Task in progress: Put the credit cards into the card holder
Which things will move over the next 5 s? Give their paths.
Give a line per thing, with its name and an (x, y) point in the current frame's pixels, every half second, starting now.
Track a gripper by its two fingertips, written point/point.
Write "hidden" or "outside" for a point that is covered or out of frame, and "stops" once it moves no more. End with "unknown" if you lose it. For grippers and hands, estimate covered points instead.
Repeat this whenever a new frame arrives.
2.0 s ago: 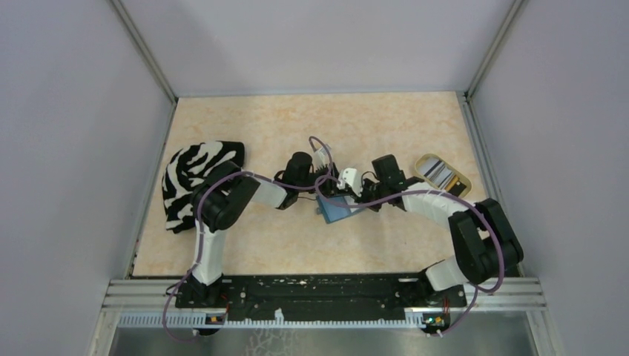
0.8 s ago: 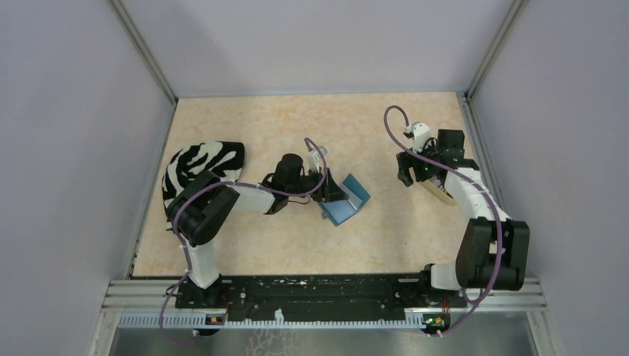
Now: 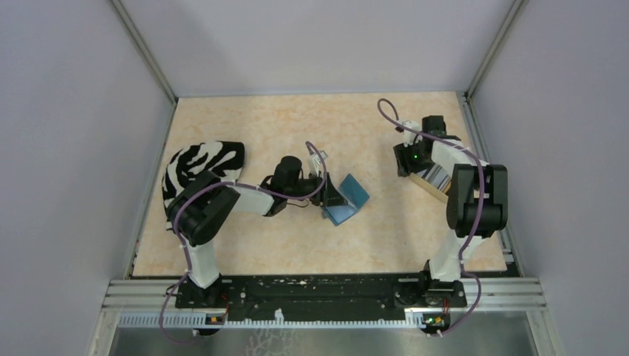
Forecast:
beige oval tray of cards: (433, 179) (406, 179) stops
robot's left gripper: (342, 200)/(348, 202) (344, 196)/(351, 198) (350, 189)/(357, 191) (350, 193)/(357, 195) stops
robot's right gripper: (398, 175)/(409, 170) (369, 184)/(377, 177) (399, 173)/(419, 173) (401, 168)/(422, 174) (398, 169)/(418, 179) (399, 167)/(412, 177) (391, 171)/(401, 181) (393, 172)/(402, 182) (402, 172)/(408, 180) (409, 177)/(413, 181) (413, 179)/(415, 181)

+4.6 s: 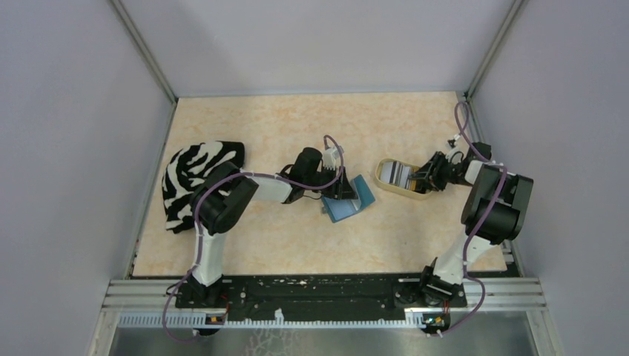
black credit card: (421, 183) (421, 182) (423, 179) (431, 167) (391, 160) (358, 177) (347, 188) (344, 195) (342, 210) (341, 214) (344, 206)
robot's left gripper: (350, 195)/(358, 197) (350, 195)/(358, 197) (350, 195)/(358, 197) (349, 195)/(357, 197) (340, 184)/(347, 189) (329, 207)/(331, 221) (345, 199)/(348, 212) (350, 203)/(350, 203) (341, 220)/(341, 220) (338, 224)/(338, 224) (321, 206)/(329, 223)
robot's right gripper: (409, 177)/(413, 182) (414, 180)/(416, 182) (419, 182)/(419, 182) (431, 169)/(431, 169) (395, 159)/(395, 159) (355, 187)/(355, 187) (347, 192)/(347, 191) (346, 201)/(346, 186) (349, 204)/(349, 187) (343, 211)/(343, 200) (346, 201)/(346, 201)

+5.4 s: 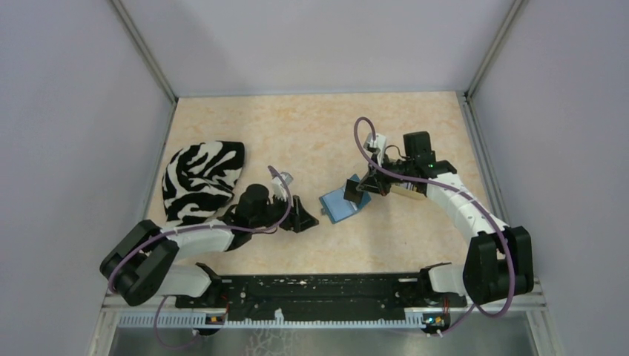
blue card holder: (346, 199) (346, 199) (346, 199) (346, 199) (344, 200) (340, 202) (336, 205) (330, 211) stops
black credit card: (354, 192) (355, 190) (355, 189) (356, 189) (354, 190) (350, 194) (346, 198) (339, 204) stops
robot's left gripper: (306, 217)/(318, 221) (309, 204)/(326, 202) (314, 207)/(329, 207) (316, 209)/(332, 209) (316, 211)/(316, 211) (310, 216)/(310, 216) (309, 219)/(309, 219) (300, 213)/(301, 213) (303, 208)/(307, 209) (297, 205)/(307, 208) (310, 206)/(314, 207)
robot's right gripper: (356, 187)/(357, 187) (358, 185)/(358, 185) (359, 184)/(359, 184) (359, 184)/(359, 184) (357, 186)/(357, 186) (338, 201)/(339, 200) (348, 194)/(348, 194) stops

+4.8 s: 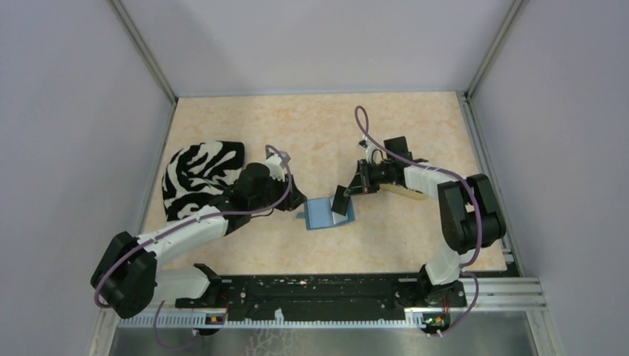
black credit card: (341, 200) (340, 205) (337, 207) (337, 208) (336, 209) (335, 211) (334, 213) stops
robot's left gripper: (300, 197)/(306, 198) (309, 219)/(314, 219) (308, 217)/(311, 217) (309, 217)/(310, 217) (309, 216)/(310, 216) (310, 215)/(311, 215) (310, 214)/(312, 214) (311, 214)/(312, 214) (311, 214)/(314, 214) (316, 202)/(321, 204) (344, 215)/(344, 215)
robot's right gripper: (344, 194)/(344, 194) (343, 200)/(344, 200) (341, 200)/(341, 200) (343, 200)/(343, 200) (341, 204)/(341, 204) (338, 209)/(339, 209) stops

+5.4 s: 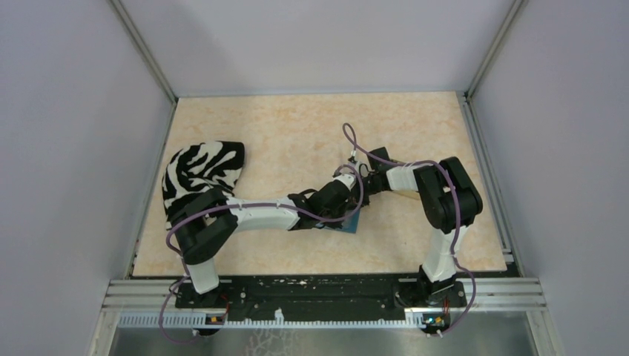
black credit card: hidden hidden hidden hidden (326, 203) (325, 203) (322, 206) (320, 210) stops
robot's left gripper: (343, 218)/(343, 218) (343, 213)/(344, 213) (335, 212)/(338, 213) (333, 209)/(337, 211) (305, 196)/(325, 204) (298, 186)/(313, 192) (303, 189)/(312, 193) (304, 195)/(304, 195) (297, 221)/(300, 220) (288, 210)/(306, 211) (307, 217)/(314, 217)
robot's right gripper: (336, 210)/(337, 210) (335, 210)/(337, 210) (333, 207)/(337, 209) (338, 204)/(343, 205) (342, 198)/(345, 193) (342, 221)/(340, 210) (342, 224)/(340, 213) (342, 227)/(339, 216) (332, 235)/(331, 228) (330, 218)/(331, 216) (330, 214)/(331, 212)

